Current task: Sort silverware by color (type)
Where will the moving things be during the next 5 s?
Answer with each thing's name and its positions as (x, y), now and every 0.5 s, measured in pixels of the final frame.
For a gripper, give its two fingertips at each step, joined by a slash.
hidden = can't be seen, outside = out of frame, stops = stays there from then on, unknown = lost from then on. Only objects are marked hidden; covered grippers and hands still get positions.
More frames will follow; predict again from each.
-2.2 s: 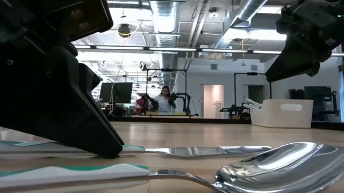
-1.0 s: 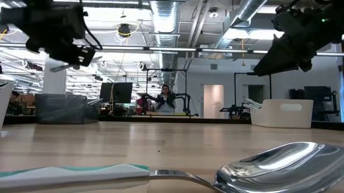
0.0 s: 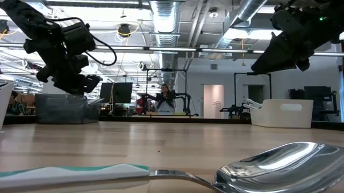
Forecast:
spoon with white and green handle: (172, 173) (172, 173) (172, 173) (172, 173) (172, 173) (168, 168) (150, 159) (192, 100) (202, 89) (217, 98) (245, 88)
robot's left gripper: (78, 95)/(82, 97) (103, 94)/(109, 91) (121, 56)/(124, 45) (123, 55)/(123, 39) (143, 55)/(130, 10) (138, 157)/(129, 174) (129, 164)/(128, 166) (193, 103)/(193, 104) (203, 88)/(204, 89) (180, 78)/(184, 81) (142, 39)/(148, 42)
robot's right gripper: (252, 68)/(255, 72) (244, 84)/(248, 88) (218, 62)/(216, 69) (200, 80)/(192, 87) (246, 76)/(226, 85) (246, 79)/(226, 87) (231, 78)/(219, 88) (204, 76)/(196, 89) (219, 102)/(214, 103) (220, 107)/(220, 106) (261, 76)/(261, 75)

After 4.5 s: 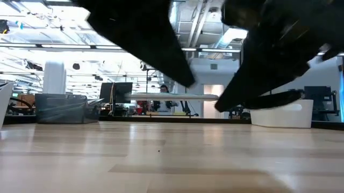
spoon with white and green handle: (215, 99) (243, 89) (267, 86) (266, 108) stops
robot's left gripper: (186, 79)/(191, 81) (143, 38)/(149, 41) (122, 81)/(127, 89) (112, 63)/(118, 66) (94, 2)/(99, 1) (112, 52)/(115, 52) (136, 41)/(136, 41) (105, 22)/(105, 22) (83, 34)/(83, 34) (81, 31)/(81, 31) (86, 40)/(86, 40)
robot's right gripper: (217, 108)/(217, 107) (259, 75)/(260, 74) (270, 84)/(272, 84) (271, 96)/(280, 93) (235, 45)/(238, 51) (243, 0)/(236, 13) outside outside (280, 14)/(273, 22) (287, 26)/(280, 33) (287, 39)/(280, 46)

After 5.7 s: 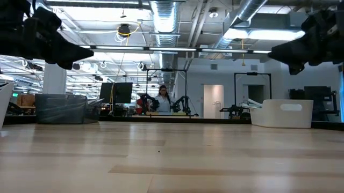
robot's left gripper: (92, 54)/(92, 54) (89, 67)/(89, 67) stops

